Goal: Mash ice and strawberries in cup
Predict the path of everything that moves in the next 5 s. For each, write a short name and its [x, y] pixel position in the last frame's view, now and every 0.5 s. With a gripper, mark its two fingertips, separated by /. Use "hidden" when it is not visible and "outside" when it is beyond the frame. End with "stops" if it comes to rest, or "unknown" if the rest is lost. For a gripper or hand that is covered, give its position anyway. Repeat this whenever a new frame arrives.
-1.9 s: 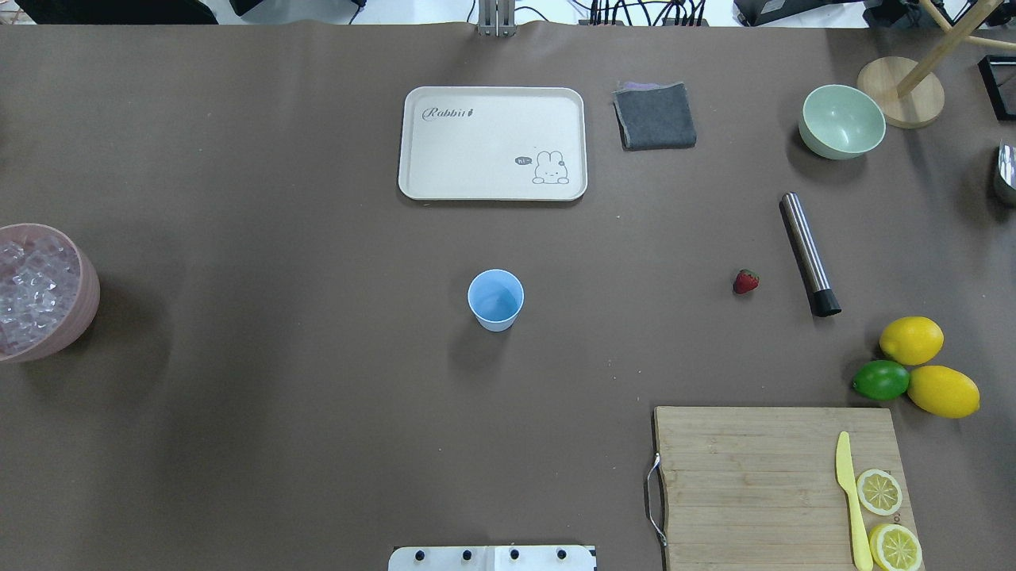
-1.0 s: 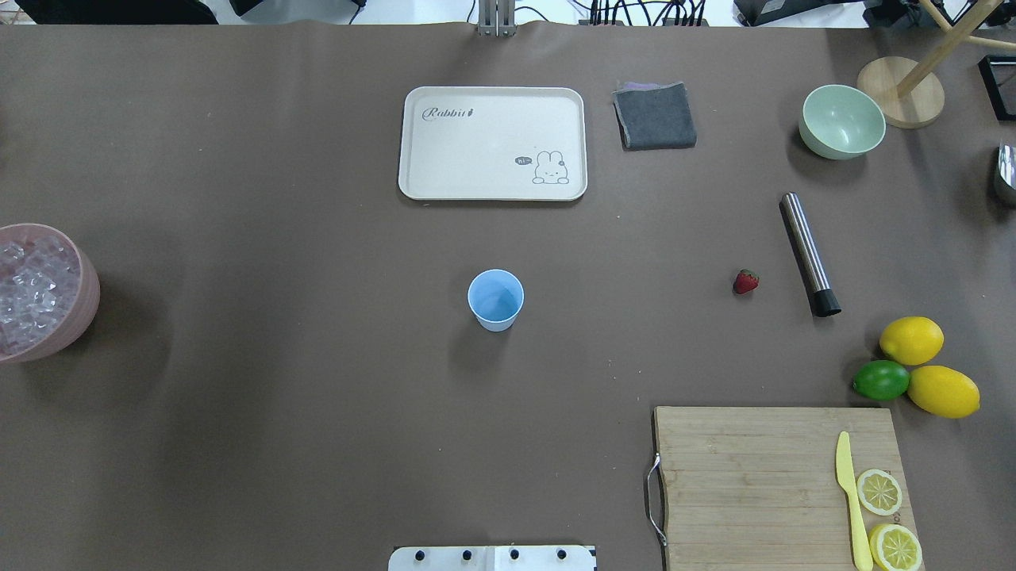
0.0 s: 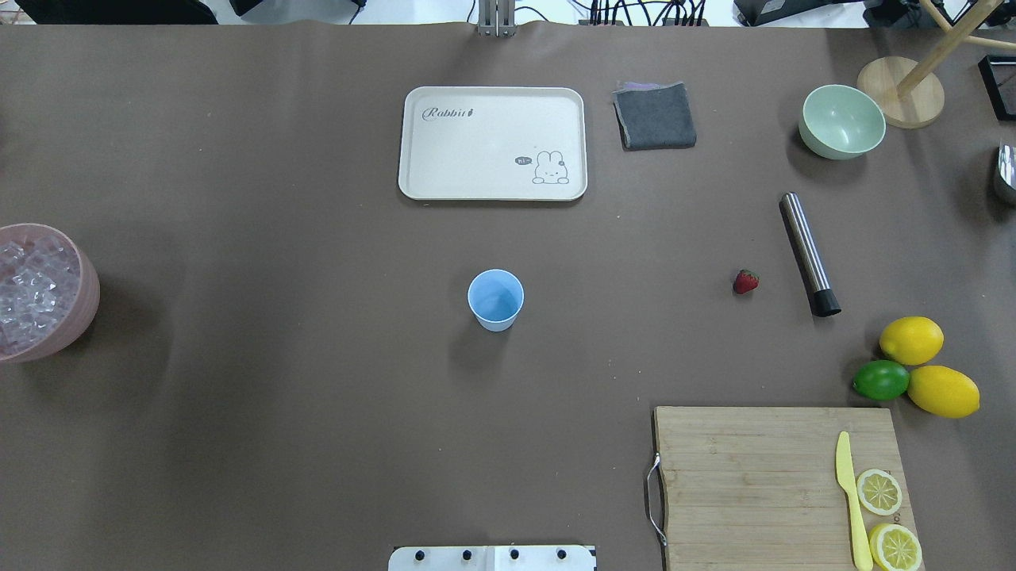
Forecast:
robot's left gripper: outside outside outside outside outside outside/[12, 248] outside/[25, 268] outside/[33, 273] outside/[44, 281] outside/[53, 282] outside/[58, 284]

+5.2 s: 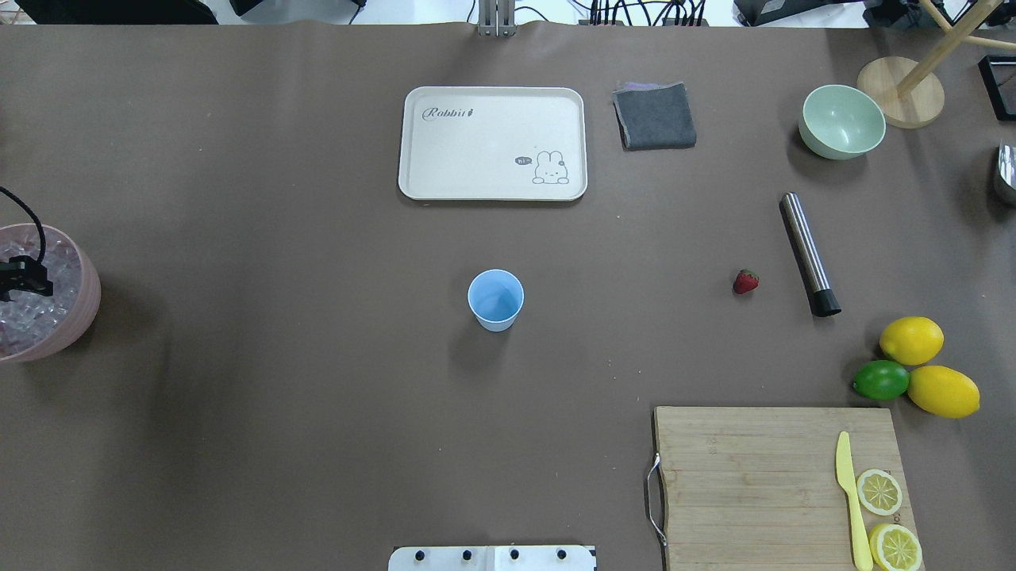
clear ice cube: [25, 298] [25, 298] [69, 276] [139, 242] [208, 207] [332, 244] [461, 289] [490, 294] [492, 301] stops
robot's left gripper: [10, 293]/[51, 288] [12, 291]/[46, 286] [2, 279]/[35, 275] [36, 223]/[69, 219] [186, 208]/[219, 200] [345, 251]/[380, 244] [441, 292]/[476, 288] [475, 297]/[509, 294] [474, 294]/[518, 291] [400, 281]/[466, 282] [239, 249]/[304, 267]

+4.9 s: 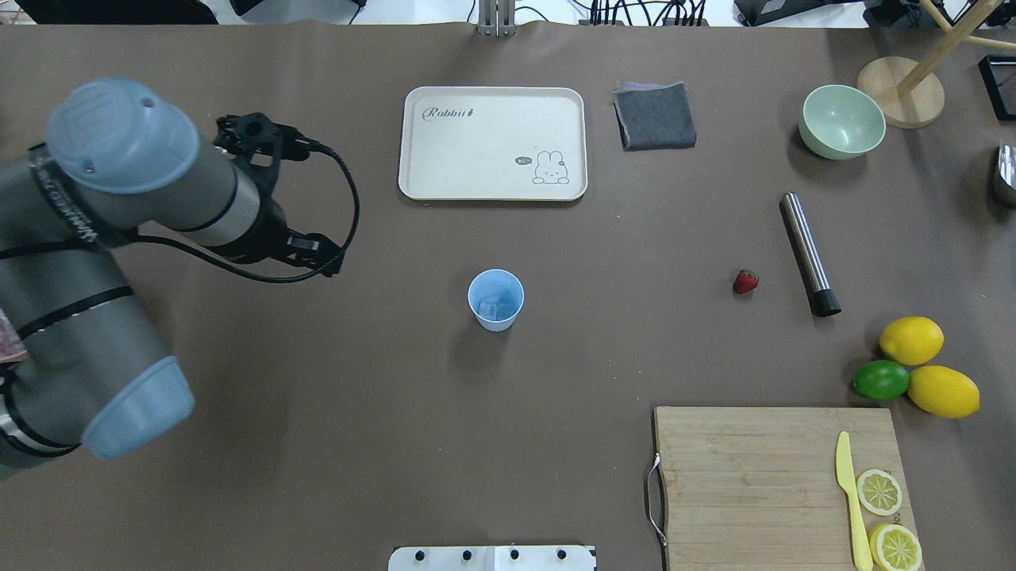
clear ice cube: hidden [10, 324] hidden hidden hidden hidden hidden [10, 324] [13, 310] [60, 264] [236, 230]
robot's left gripper: [261, 253]/[327, 268] [84, 261]/[140, 286] outside/[21, 324] outside/[17, 329] outside/[24, 331] outside/[29, 328] [6, 315]/[34, 323] [6, 318]/[30, 325] [13, 308]/[28, 311] [39, 249]/[55, 250] [238, 232]/[256, 229]

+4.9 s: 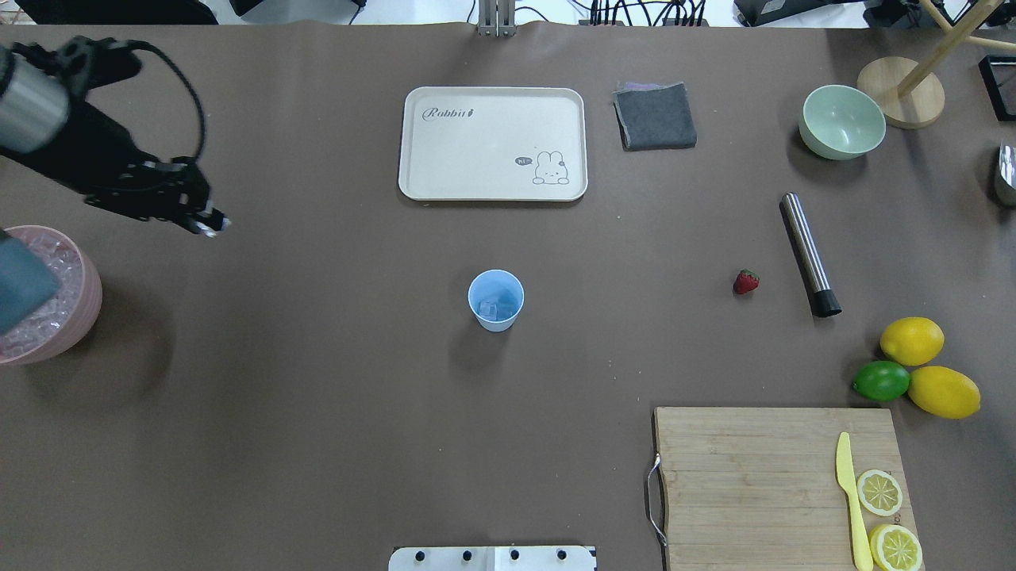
clear ice cube: [209, 225] [401, 257] [482, 280] [497, 296] stops
red strawberry: [746, 281] [746, 281] [746, 281] [746, 281] [746, 281] [746, 281] [746, 281] [746, 281] [721, 271] [617, 238] [526, 258]
robot's left gripper: [204, 227]/[222, 225] [409, 261]/[429, 257] [477, 282]/[496, 278] [488, 288]/[509, 284] [450, 272]/[513, 259] [345, 255]/[413, 250] [228, 229]/[298, 231] [205, 226]/[275, 228] [119, 193]/[190, 200] outside/[43, 198] outside/[13, 196]
robot's right gripper: outside outside [993, 222]/outside [918, 228]/[965, 210] [824, 257]/[873, 242] [754, 271]/[804, 255] [736, 282]/[780, 268] [726, 284]/[754, 275] [708, 271]/[725, 266] [609, 235]/[628, 234] [509, 255]/[531, 256]

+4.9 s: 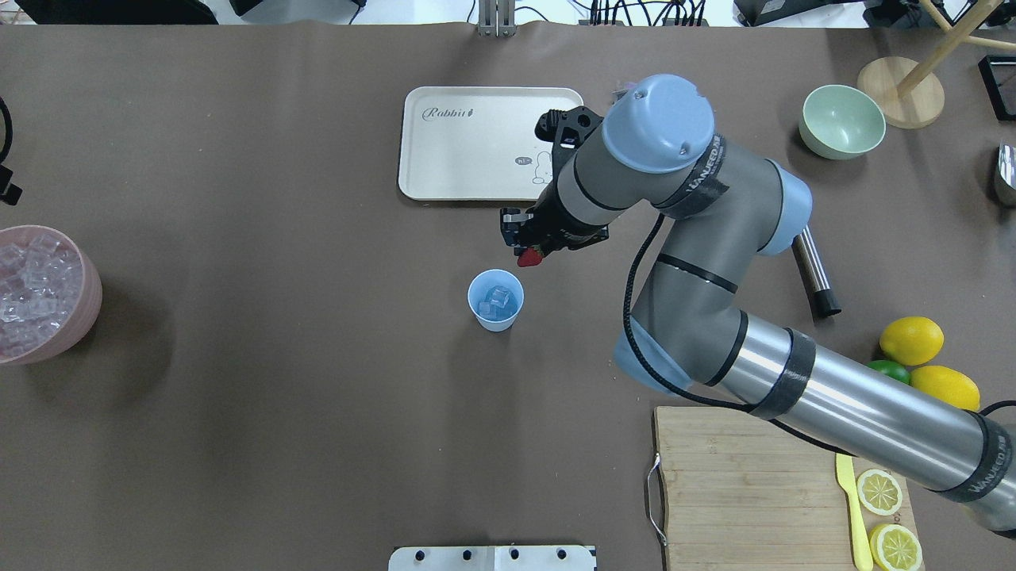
red strawberry: [530, 254] [504, 281] [498, 294] [496, 306] stops
steel muddler with black tip: [810, 254] [810, 254] [810, 254] [810, 254] [810, 254] [810, 254] [810, 254] [810, 254] [810, 254] [810, 254] [795, 235]
robot's left gripper: outside/[13, 196] outside/[17, 194] outside/[17, 193] outside/[16, 193] outside/[11, 194] outside outside outside stops
robot's right gripper: [518, 251]/[540, 252] [490, 280]/[512, 280] [484, 288]/[506, 289] [479, 274]/[527, 280] [582, 233]/[629, 239] [736, 209]/[781, 211] [795, 204]/[837, 203] [790, 217]/[827, 217] [780, 223]/[812, 224] [780, 230]/[808, 230] [782, 223]/[797, 223]

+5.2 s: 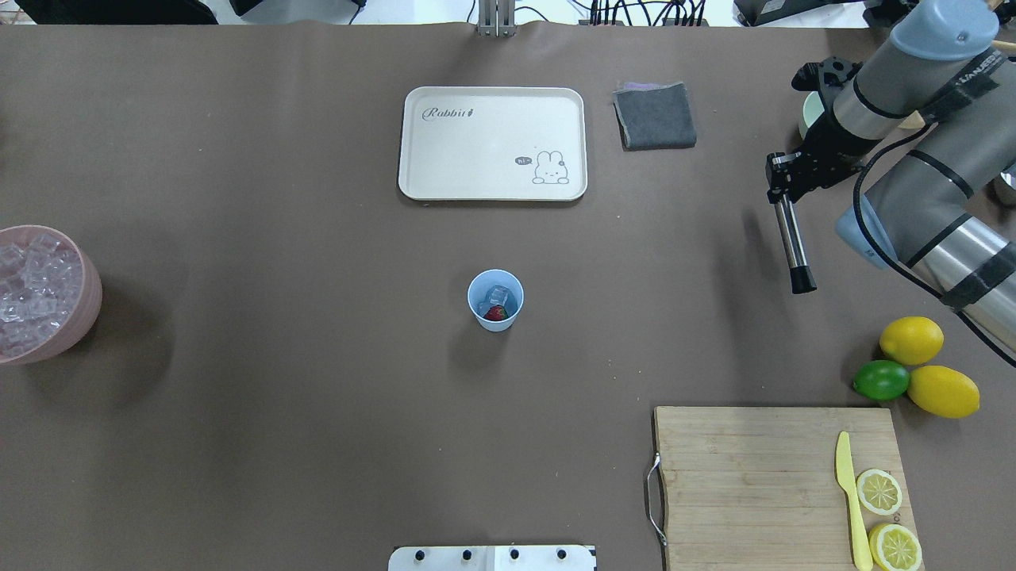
steel muddler with black tip: [789, 227] [737, 180] [637, 164] [539, 175] [523, 199] [508, 224] [503, 242] [507, 252] [501, 244] [501, 248] [503, 262]
robot's right gripper: [769, 203]/[785, 203] [719, 152]/[736, 149] [626, 120]/[645, 116] [505, 149]/[525, 145] [483, 173]/[503, 168] [488, 202]/[507, 196] [495, 223]/[514, 217] [501, 231]/[519, 225] [491, 221]/[510, 214] [493, 226]/[512, 219] [496, 246]/[514, 239]

